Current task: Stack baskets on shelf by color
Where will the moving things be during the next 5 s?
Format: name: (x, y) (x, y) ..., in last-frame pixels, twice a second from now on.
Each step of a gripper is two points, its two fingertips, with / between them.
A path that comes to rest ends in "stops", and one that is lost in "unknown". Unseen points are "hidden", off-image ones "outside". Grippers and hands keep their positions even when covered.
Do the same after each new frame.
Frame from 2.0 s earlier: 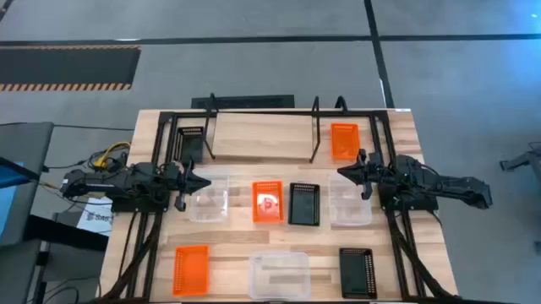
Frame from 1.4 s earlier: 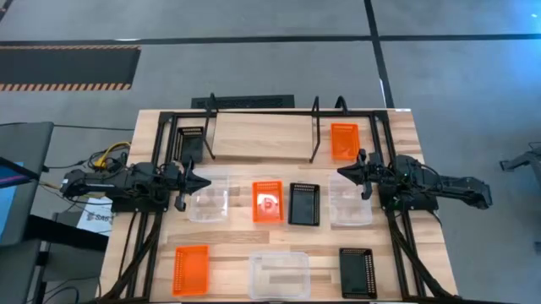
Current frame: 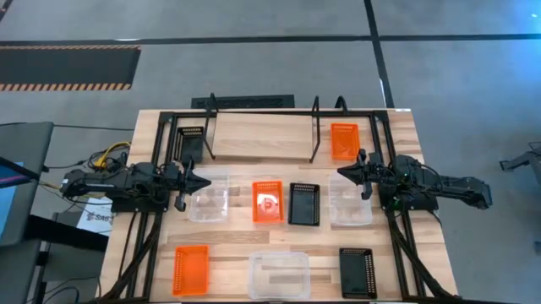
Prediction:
clear plastic basket: (210, 195) (210, 195) (210, 195) (210, 195) (210, 195) (210, 195) (210, 195) (210, 195) (210, 195) (216, 201) (226, 172)
robot's left gripper: (212, 184)/(212, 184) (212, 182)/(212, 183) (211, 175)/(211, 175) (210, 171)/(210, 171) (203, 170)/(203, 170) (197, 182)/(197, 182) (194, 189)/(194, 189) (188, 189)/(198, 191) (193, 195)/(201, 197) (203, 197)/(203, 197) (219, 157)/(219, 157)
robot's right gripper: (337, 171)/(337, 170) (337, 172)/(337, 170) (337, 171)/(337, 170) (338, 167)/(338, 166) (342, 161)/(342, 160) (346, 158)/(345, 157) (340, 166)/(340, 165) (351, 162)/(350, 161) (360, 158)/(358, 157) stops

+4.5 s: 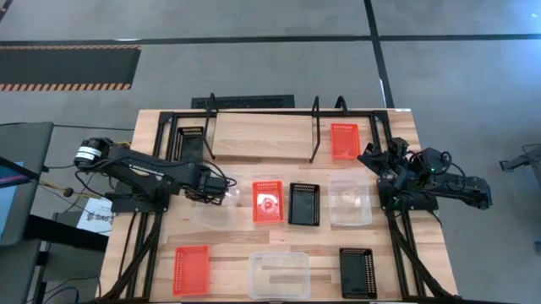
clear plastic basket: (216, 201) (226, 172) (237, 143) (241, 134) (243, 125) (239, 127) (235, 131) (235, 134) stops
robot's left gripper: (203, 197)/(203, 197) (219, 157)/(219, 157) (222, 127)/(222, 127) (227, 132)/(227, 132) (227, 122)/(227, 122) (222, 127)/(222, 127) (220, 128)/(220, 128) (220, 132)/(220, 132) (225, 126)/(231, 127) (259, 131)/(263, 133) (269, 145)/(269, 145)

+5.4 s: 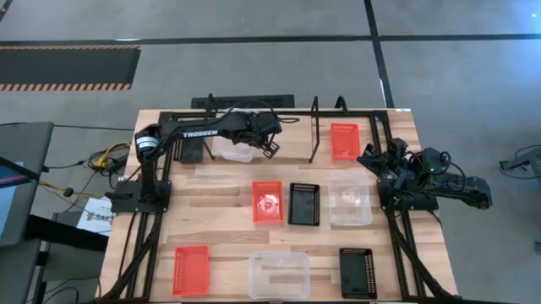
robot's left gripper: (260, 137)/(260, 137) (251, 133)/(251, 133) (250, 130)/(250, 130) (238, 134)/(238, 134) (233, 137)/(233, 137) (217, 147)/(217, 147) (223, 150)/(223, 150) (241, 145)/(241, 145) (264, 151)/(264, 151) (267, 142)/(267, 142) (257, 126)/(257, 126)

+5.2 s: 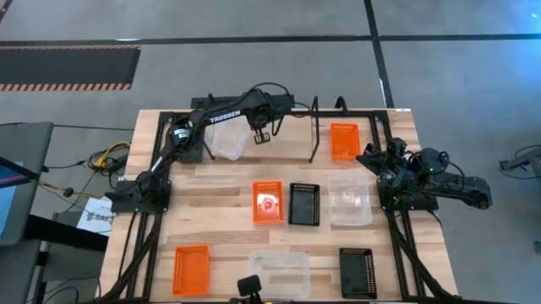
robot's left gripper: (255, 122)/(255, 122) (249, 111)/(249, 111) (250, 120)/(250, 120) (234, 130)/(234, 130) (221, 143)/(221, 143) (233, 151)/(233, 151) (247, 141)/(247, 141) (268, 153)/(268, 153) (267, 144)/(267, 144) (264, 130)/(264, 130) (253, 121)/(253, 121)

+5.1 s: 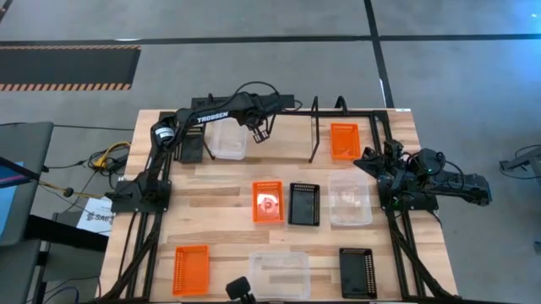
robot's left gripper: (253, 121)/(253, 121) (253, 114)/(253, 114) (218, 120)/(218, 120) (185, 155)/(187, 158) (178, 164)/(182, 171) (173, 162)/(181, 163) (168, 157)/(176, 158) (172, 148)/(177, 148) (171, 147)/(176, 147) (172, 149)/(181, 150) (178, 153)/(178, 153)

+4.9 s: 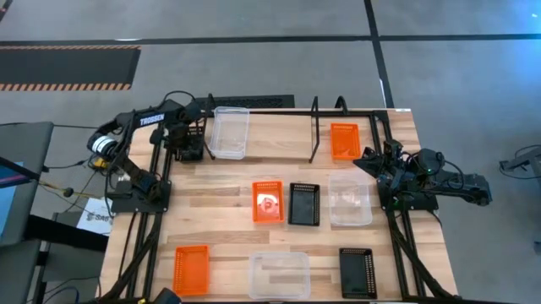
black slotted basket: (189, 144) (181, 140) (193, 123) (207, 110) (232, 112) (245, 113) (248, 113) (251, 114) stops
robot's left gripper: (176, 154)/(180, 155) (166, 148)/(166, 148) (171, 138)/(171, 138) (204, 122)/(204, 122) (222, 120)/(222, 120) (235, 119)/(235, 119) (236, 120)/(236, 120) (237, 123)/(237, 123) stops
robot's right gripper: (355, 163)/(354, 162) (355, 163)/(354, 162) (356, 158)/(356, 157) (342, 150)/(342, 150) (295, 132)/(295, 132) (263, 118)/(266, 115) (254, 117)/(262, 108) (255, 116)/(256, 115) (262, 119)/(266, 114) (266, 118)/(275, 109) (256, 108)/(267, 99)

